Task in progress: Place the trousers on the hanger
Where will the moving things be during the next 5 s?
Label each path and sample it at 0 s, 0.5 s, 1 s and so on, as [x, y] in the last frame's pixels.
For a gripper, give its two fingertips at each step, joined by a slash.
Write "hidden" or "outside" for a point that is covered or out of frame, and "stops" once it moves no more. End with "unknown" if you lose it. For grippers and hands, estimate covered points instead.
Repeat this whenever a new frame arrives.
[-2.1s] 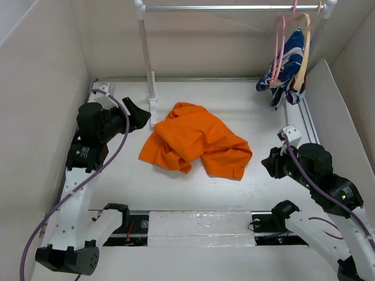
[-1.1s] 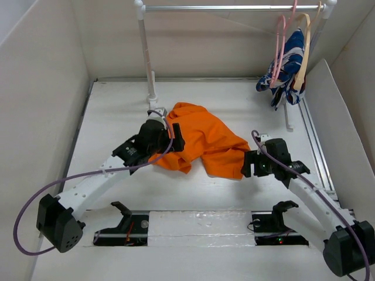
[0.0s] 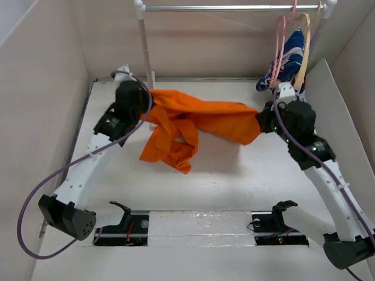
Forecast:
orange trousers: [192, 125] [184, 142] [175, 171] [175, 172] [193, 168] [211, 165] stops
robot's left gripper: [149, 97]/[151, 97] [128, 104]/[129, 103] [87, 136]/[99, 125] [119, 127]/[135, 118] [149, 123]/[163, 119] [165, 140]/[176, 137] [178, 138]/[181, 138] [134, 91]/[135, 90] [166, 127]/[175, 125] [174, 137]/[185, 137] [171, 135]/[172, 135]
robot's right gripper: [258, 114]/[258, 114] [254, 151]/[254, 151] [246, 206]/[255, 196] [232, 171]/[246, 167] [258, 155]/[258, 155] [271, 149]/[271, 149] [266, 152]/[266, 152] [270, 146]/[270, 146] [267, 145]/[267, 145] stops

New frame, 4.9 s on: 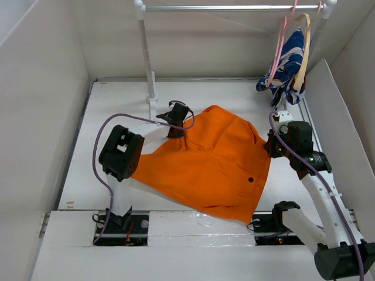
orange trousers: [211, 165] [203, 162] [198, 158] [208, 165] [196, 162] [182, 160] [209, 182] [207, 182] [197, 166] [182, 158] [193, 160]
robot's left gripper: [175, 135]/[176, 135] [129, 105]/[131, 104] [69, 92]/[70, 90] [84, 144]/[96, 134] [168, 128]/[183, 125] [130, 108]/[145, 97] [178, 127]/[193, 123] [208, 140]/[213, 139] [157, 108]/[159, 108] [109, 98]/[111, 97] [123, 112]/[125, 111]
robot's right gripper: [265, 146]/[265, 146] [270, 144]/[270, 144] [290, 139]/[290, 139] [286, 141]/[286, 141] [244, 131]/[244, 131] [261, 115]/[261, 115] [288, 149]/[288, 149] [279, 148]/[279, 148] [282, 148]/[282, 148] [295, 149]/[295, 149] [298, 143]/[298, 143]

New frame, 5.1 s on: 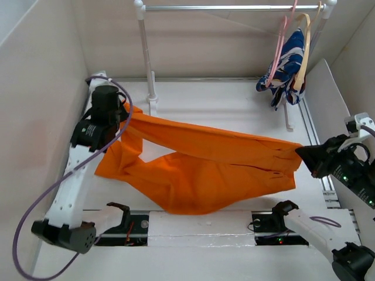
orange trousers: [195, 160] [189, 157] [196, 156] [193, 156] [193, 156] [194, 157] [194, 160] [197, 161] [203, 162] stops
beige hanger with blue patterned garment: [288, 67] [288, 67] [287, 70] [297, 75] [289, 68] stops
robot's left gripper: [118, 109]/[120, 108] [132, 104]/[134, 103] [132, 92]/[150, 87] [210, 146]/[226, 151] [242, 182]/[256, 194] [266, 182]/[272, 188] [245, 213]/[246, 214] [249, 216]/[250, 217] [276, 209]/[276, 210] [266, 186]/[279, 198] [154, 134]/[166, 126]
robot's right gripper: [298, 144]/[298, 144] [280, 137]/[280, 137] [273, 111]/[292, 114] [281, 163]/[295, 169] [280, 158]/[291, 163] [286, 142]/[301, 149] [283, 144]/[298, 152] [283, 149]/[290, 153] [304, 131]/[304, 131] [303, 118]/[307, 120] [245, 148]/[250, 147]

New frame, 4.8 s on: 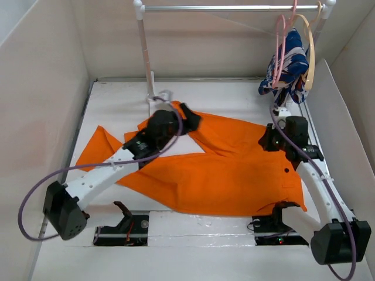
orange trousers: [203, 164] [203, 164] [203, 164] [203, 164] [203, 164] [203, 164] [201, 159] [199, 158] [196, 155] [200, 158] [200, 159]
robot's left gripper: [188, 122]/[202, 119] [126, 156]/[136, 139] [132, 165]/[136, 143] [133, 159]/[133, 140] [132, 151]/[132, 138] [131, 147]/[131, 146] [121, 70]/[121, 69] [100, 79]/[100, 77] [92, 70]/[93, 69] [111, 112]/[122, 100] [137, 129]/[149, 119]
robot's right gripper: [259, 141]/[259, 141] [219, 170]/[228, 163] [216, 174]/[224, 165] [220, 172]/[228, 163] [224, 171]/[231, 162] [226, 169]/[234, 160] [234, 162]/[243, 155] [240, 158]/[250, 153] [246, 154]/[256, 150] [268, 140]/[277, 141] [288, 142]/[301, 152]

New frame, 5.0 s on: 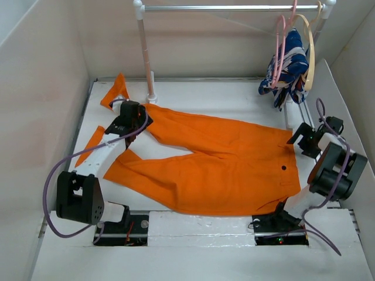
orange trousers: [200, 159] [200, 159] [206, 154] [209, 151] [210, 150] [209, 150] [208, 150] stops
robot's left gripper: [137, 129]/[149, 119] [137, 130]/[149, 121] [128, 124]/[141, 115] [107, 135]/[115, 123] [107, 123]/[113, 114] [106, 119]/[107, 118] [90, 131]/[101, 118] [102, 154]/[114, 140] [114, 144]/[115, 143] [99, 142]/[111, 128] [83, 177]/[85, 168]
robot's right gripper: [288, 142]/[301, 152] [289, 142]/[290, 143] [303, 133]/[303, 133] [303, 118]/[304, 119] [246, 151]/[249, 151] [225, 159]/[230, 157] [219, 165]/[225, 162] [220, 167]/[225, 163] [226, 171]/[231, 166] [227, 175]/[232, 170] [230, 173]/[230, 172]

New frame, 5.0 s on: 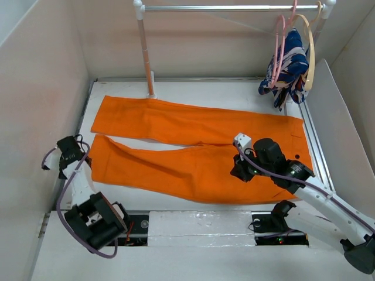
robot's left gripper: [84, 177]/[85, 168] [92, 189]/[93, 177] [91, 177]/[91, 175] [88, 142]/[88, 140] [101, 132]/[102, 130] [108, 129]/[109, 127] [106, 134]/[107, 133] [101, 139]/[102, 138] [104, 139]/[105, 138] [104, 139]/[105, 138] [98, 136]/[99, 134]
robot's right gripper: [230, 173]/[230, 172] [228, 175]/[232, 171] [228, 175]/[233, 170] [249, 164]/[259, 163] [301, 174]/[310, 181] [308, 183]/[313, 190] [307, 167]/[312, 170] [308, 146]/[314, 150] [320, 163]/[327, 171] [313, 178]/[319, 186] [315, 173]/[315, 173]

